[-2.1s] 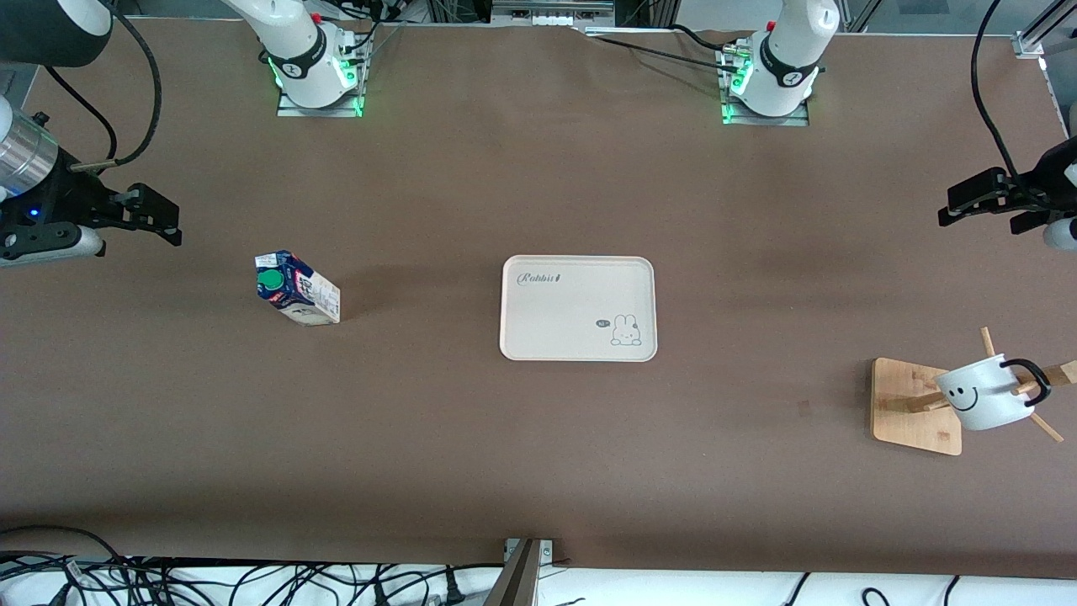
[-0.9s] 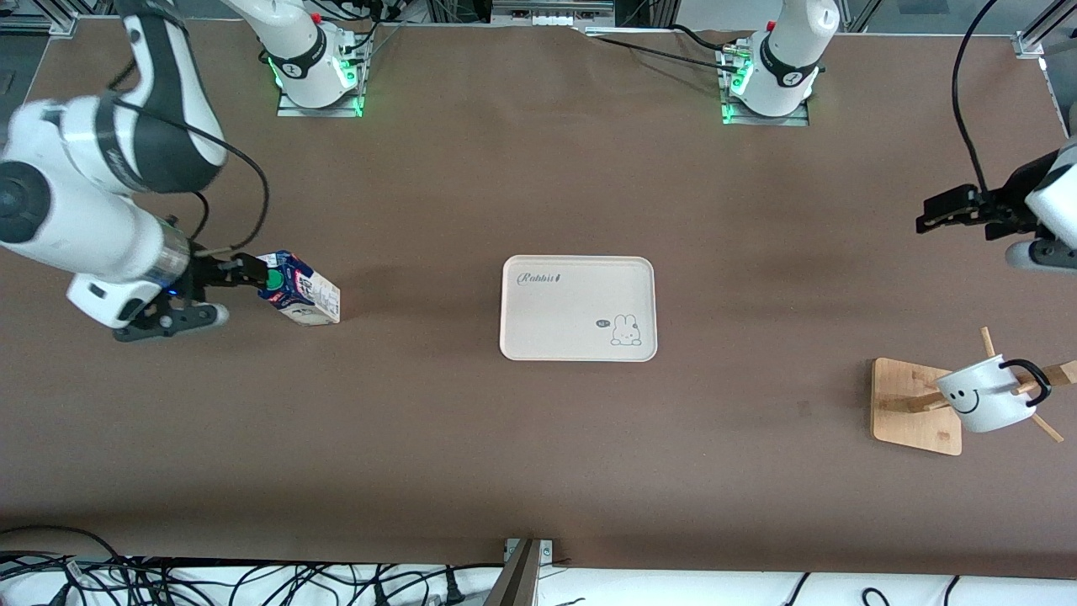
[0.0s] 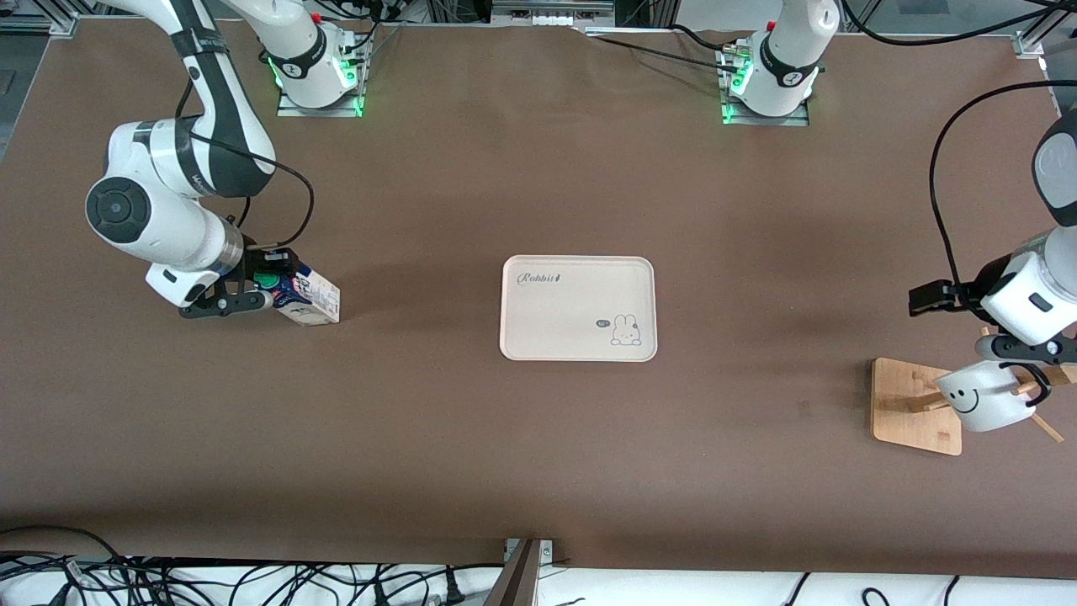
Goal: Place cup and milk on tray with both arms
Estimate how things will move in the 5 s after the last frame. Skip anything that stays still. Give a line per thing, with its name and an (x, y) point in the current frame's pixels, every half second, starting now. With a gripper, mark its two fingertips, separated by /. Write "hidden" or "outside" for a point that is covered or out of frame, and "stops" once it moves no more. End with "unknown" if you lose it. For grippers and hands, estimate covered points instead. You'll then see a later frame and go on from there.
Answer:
blue and white milk carton: (298, 290) (310, 295) (432, 296) (509, 296) (522, 296) stops
robot's left gripper: (911, 309)/(975, 312) (892, 351)/(951, 353) (849, 360)/(904, 364) (853, 312)/(910, 316) (891, 311)/(947, 309) (925, 321)/(981, 316) (938, 338)/(992, 329) (912, 338)/(966, 331) (891, 348)/(944, 342) (903, 361)/(956, 354) (925, 379)/(979, 370)
robot's right gripper: (256, 276)/(291, 272) (277, 276)/(298, 274) (408, 270)/(429, 269) (496, 273)/(517, 273) (507, 276)/(527, 277) (516, 275)/(538, 275) (493, 284)/(542, 286) (455, 289)/(510, 292) (339, 314)/(398, 319) (208, 271)/(266, 271) (167, 217)/(226, 217)

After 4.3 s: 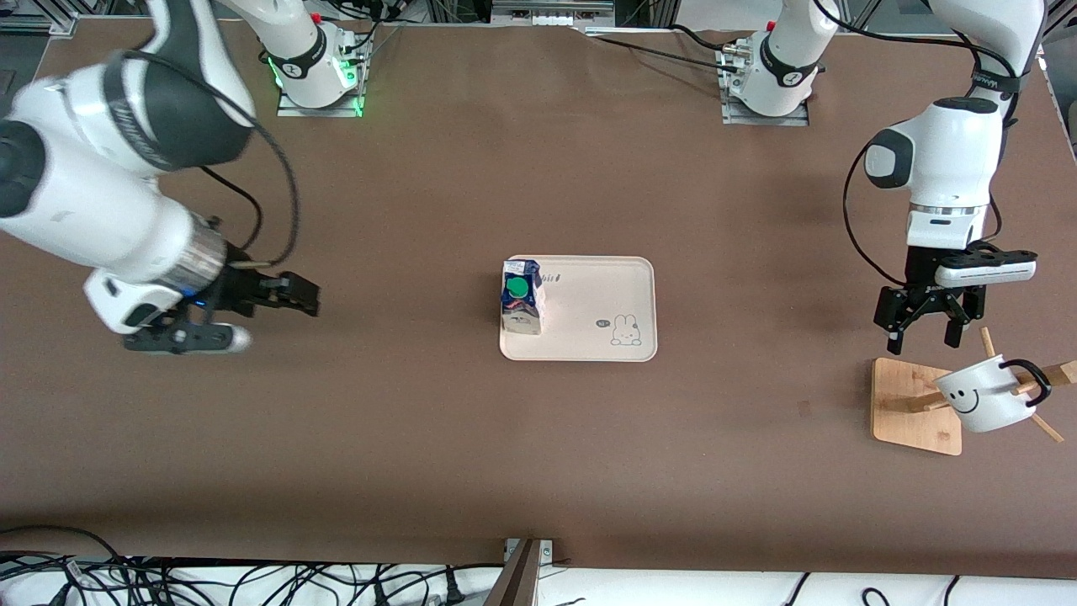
white smiley cup: (989, 394) (992, 397) (995, 401) (999, 405) (1004, 409) (1014, 413) (1003, 417) (937, 429) (874, 410) (812, 379) (767, 341)
robot's left gripper: (896, 354)/(949, 348) (911, 368)/(964, 360) (934, 392)/(989, 383) (949, 403)/(1006, 393) (959, 408)/(1008, 400) (968, 410)/(979, 408) (955, 409)/(960, 408) (896, 411)/(900, 410) (861, 399)/(865, 399) (792, 354)/(797, 354) (740, 303)/(745, 304)
robot's right gripper: (257, 310)/(316, 310) (182, 223)/(242, 223) (150, 221)/(211, 222) (138, 226)/(201, 227) stops

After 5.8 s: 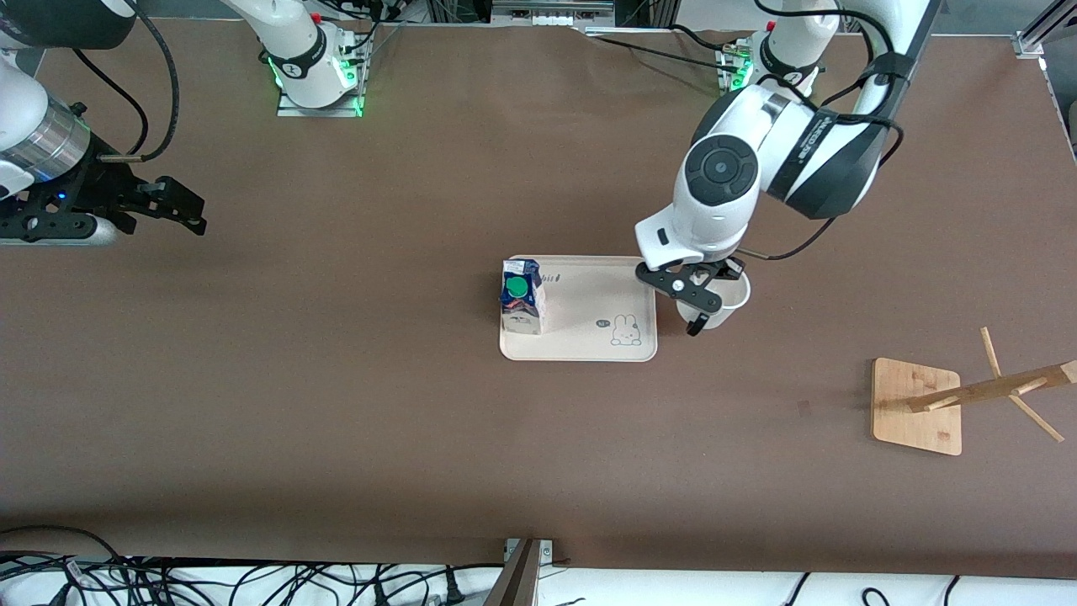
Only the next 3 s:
white smiley cup: (715, 298) (681, 293) (647, 289) (627, 290) (626, 299) stops
robot's left gripper: (692, 270)/(696, 271) (644, 282)/(648, 283) (612, 276)/(616, 277) (604, 272)/(608, 274) (600, 284)/(604, 285) (586, 288)/(617, 298) (605, 281)/(655, 293)

